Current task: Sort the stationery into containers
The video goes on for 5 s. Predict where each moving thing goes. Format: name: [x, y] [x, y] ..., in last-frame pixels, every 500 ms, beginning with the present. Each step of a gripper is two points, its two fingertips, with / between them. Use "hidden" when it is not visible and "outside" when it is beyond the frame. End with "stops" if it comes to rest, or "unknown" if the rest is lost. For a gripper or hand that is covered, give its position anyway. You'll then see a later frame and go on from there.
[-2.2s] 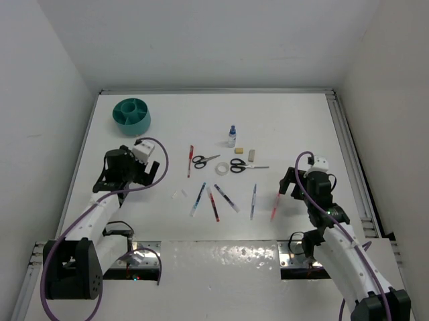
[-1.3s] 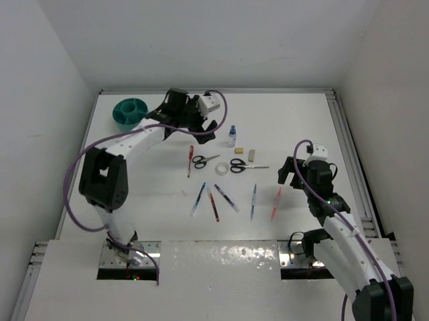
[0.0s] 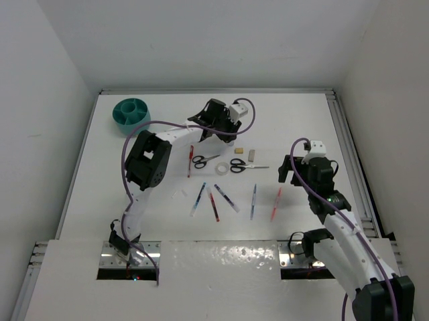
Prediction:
small bottle with blue cap: [232, 136] [228, 115] hidden hidden [127, 104] [129, 109] stops
robot's left gripper: [232, 133]/[236, 138] [230, 114]/[235, 118] [117, 65]/[126, 66] [123, 96]/[131, 96] [121, 96]/[128, 96] [120, 99]/[134, 100] [118, 81]/[134, 82] [181, 117]/[192, 124] [184, 158]/[195, 165] [186, 144]/[196, 146] [182, 149]/[192, 151]
robot's right gripper: [280, 168]/[303, 169] [280, 169]/[304, 170] [277, 167]/[300, 168] [276, 163]/[298, 164] [278, 164]/[300, 166] [278, 165]/[300, 167] [279, 167]/[301, 169] [279, 170]/[294, 173] [269, 176]/[281, 178] [261, 182]/[274, 183] [263, 179]/[277, 181]

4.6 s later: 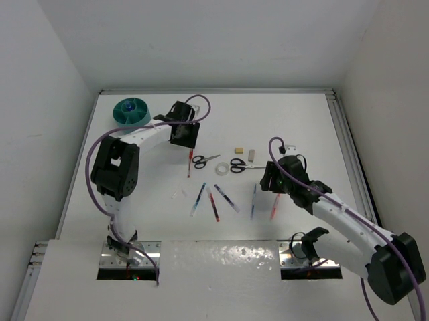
red pen: [190, 161] [189, 161] [186, 160] [159, 129] [128, 92] [132, 99] [136, 107] [140, 112] stops
robot's left gripper: [184, 145]/[194, 147] [182, 149]/[192, 151] [188, 150]/[190, 150] [166, 103]/[169, 103] [140, 87]/[142, 89] [144, 97]/[146, 99] [145, 97]/[146, 99] [140, 95]/[149, 105] [137, 88]/[146, 98] [144, 86]/[156, 97] [141, 86]/[155, 99]
robot's right gripper: [261, 182]/[274, 183] [263, 179]/[277, 180] [267, 176]/[281, 177] [267, 171]/[282, 172] [263, 167]/[277, 166] [259, 161]/[273, 160] [255, 161]/[270, 160] [253, 160]/[268, 158] [249, 162]/[264, 158] [250, 163]/[265, 160] [250, 166]/[266, 163]

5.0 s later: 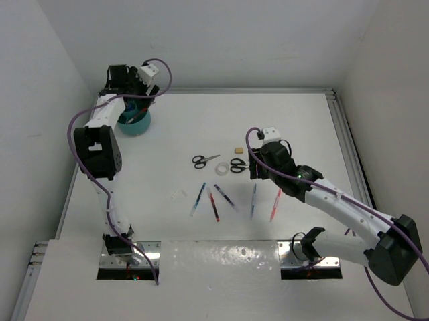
red pen: [141, 113] [141, 113] [141, 113] [141, 113] [140, 111] [135, 100] [139, 100] [141, 105] [142, 108] [139, 112] [139, 112]
robot's left gripper: [141, 86]/[155, 99] [147, 92]/[160, 105] [146, 97]/[159, 110] [152, 102]/[157, 107] [157, 100]/[159, 101] [147, 79]/[149, 81] [156, 85]/[158, 88] [158, 87]/[159, 89] [158, 89]/[160, 92] [157, 89]/[163, 97] [151, 79]/[161, 88]

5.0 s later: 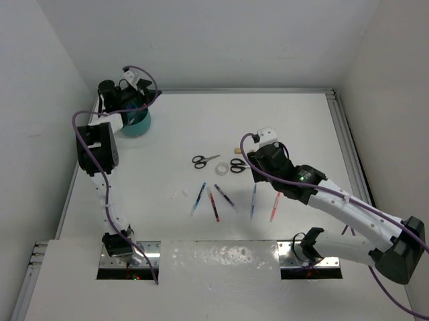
red pen: [139, 112] [139, 112] [139, 112] [139, 112] [140, 112] [141, 111] [135, 104] [131, 94] [149, 95] [160, 103] [163, 106]
robot's left gripper: [152, 81]/[162, 90] [129, 57]/[147, 70] [145, 87]/[160, 99] [144, 98]/[158, 108] [149, 101]/[155, 106] [151, 101]/[154, 103] [133, 74]/[136, 76] [138, 68]/[141, 70] [164, 68]/[166, 71] [168, 73]/[170, 75] [175, 77]/[177, 79]
robot's right gripper: [256, 168]/[272, 162] [253, 170]/[269, 164] [254, 177]/[269, 170] [256, 181]/[271, 175] [257, 181]/[272, 175] [258, 182]/[273, 176] [251, 175]/[265, 168] [194, 121]/[205, 111] [159, 105]/[166, 98] [157, 101]/[159, 98] [161, 101]/[162, 100]

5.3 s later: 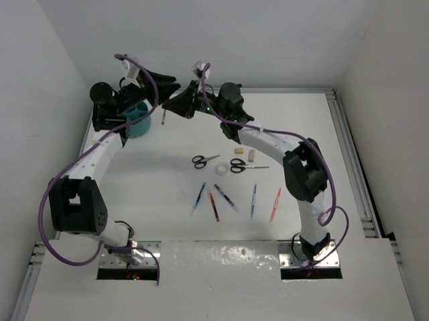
red pen: [166, 108] [182, 117] [189, 125] [184, 127] [174, 122] [150, 111] [138, 108] [136, 113] [132, 120] hidden hidden
robot's left gripper: [174, 77]/[179, 83] [168, 93]/[173, 105] [184, 117]/[185, 129] [184, 112]/[187, 119] [184, 114]/[185, 117] [143, 99]/[146, 102] [140, 98]/[143, 100] [141, 99]/[144, 101] [137, 100]/[149, 108] [143, 79]/[158, 90] [168, 93]/[179, 106]
robot's right gripper: [164, 104]/[165, 103] [188, 120]/[189, 119] [187, 126]/[188, 125] [182, 129]/[182, 128] [180, 137]/[188, 119] [200, 136]/[216, 120] [205, 137]/[221, 121] [208, 143]/[224, 128] [210, 142]/[225, 127] [211, 142]/[227, 126] [228, 147]/[249, 134]

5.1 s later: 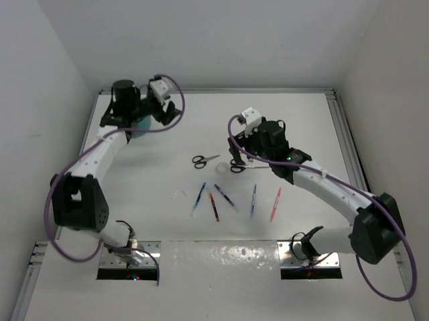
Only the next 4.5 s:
clear pen cap: [175, 194] [175, 194] [175, 194] [175, 194] [175, 194] [175, 194] [175, 194] hidden [181, 152] [182, 154]
robot's left gripper: [172, 98]/[182, 112] [192, 169]/[201, 179] [175, 169]/[186, 175] [167, 174]/[177, 185] [169, 186]/[176, 196] [173, 191]/[175, 195] [173, 187]/[174, 189] [176, 146]/[177, 149] [179, 148]/[179, 150] [181, 153]/[181, 154]
robot's right gripper: [230, 149]/[251, 136] [255, 173]/[266, 170] [264, 187]/[278, 186] [258, 200]/[269, 198] [256, 200]/[266, 199] [256, 200]/[266, 199] [253, 198]/[262, 197] [250, 200]/[257, 200] [254, 200]/[255, 200] [256, 199]/[257, 199]

